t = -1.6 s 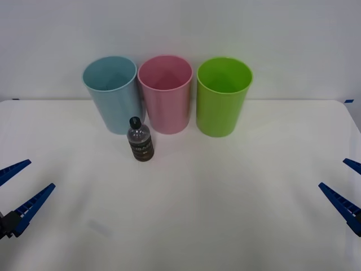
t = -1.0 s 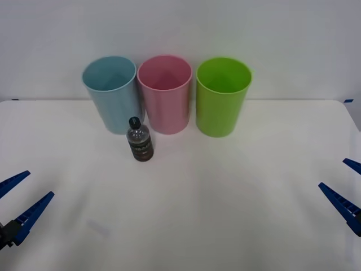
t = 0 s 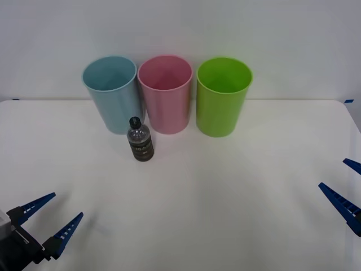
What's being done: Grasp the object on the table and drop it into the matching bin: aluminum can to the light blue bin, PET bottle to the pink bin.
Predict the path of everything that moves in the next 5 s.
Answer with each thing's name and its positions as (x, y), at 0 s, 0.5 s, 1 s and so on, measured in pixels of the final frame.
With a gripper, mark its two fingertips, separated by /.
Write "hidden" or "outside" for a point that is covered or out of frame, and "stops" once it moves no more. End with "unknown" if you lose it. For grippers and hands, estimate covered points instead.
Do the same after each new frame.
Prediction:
PET bottle of dark drink with black cap: (140, 141) (140, 141) (140, 141) (140, 141) (140, 141) (140, 141) (140, 141) (140, 141) (138, 140) (132, 137) (119, 134)
robot's left gripper: (80, 215)/(54, 196) (103, 192)/(77, 175) (116, 178)/(92, 162) (129, 166)/(105, 152) (138, 156)/(114, 143) (146, 152)/(123, 140) (152, 148)/(129, 136) (157, 145)/(134, 134) (150, 141)/(139, 136) (144, 138)/(138, 136) (129, 135)/(124, 132)

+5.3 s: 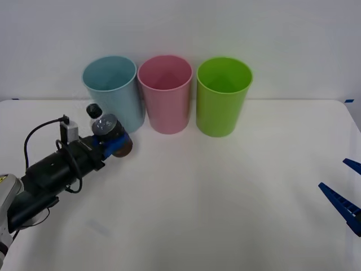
PET bottle of dark drink with black cap: (111, 132) (88, 102) (73, 69) (84, 33) (112, 21) (129, 18) (140, 17) (154, 54) (170, 101) (169, 104) (168, 105)
robot's left gripper: (124, 133)/(119, 130) (105, 113)/(100, 111) (90, 66)/(84, 65) (101, 30)/(95, 30) (131, 18)/(124, 18) (145, 15)/(138, 15) (153, 17)/(146, 16) (165, 18)/(135, 16) (163, 19)/(133, 18) (143, 26)/(116, 25) (117, 37)/(93, 35)

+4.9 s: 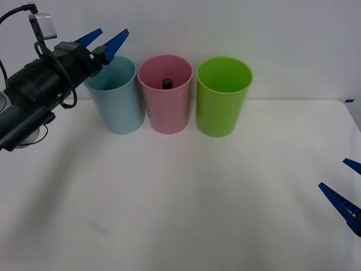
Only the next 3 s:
robot's left gripper: (125, 33)/(100, 32) (100, 52)/(79, 47) (82, 85)/(62, 73) (62, 135)/(44, 114) (37, 183)/(19, 155) (22, 216)/(4, 188) (26, 226)/(8, 198)

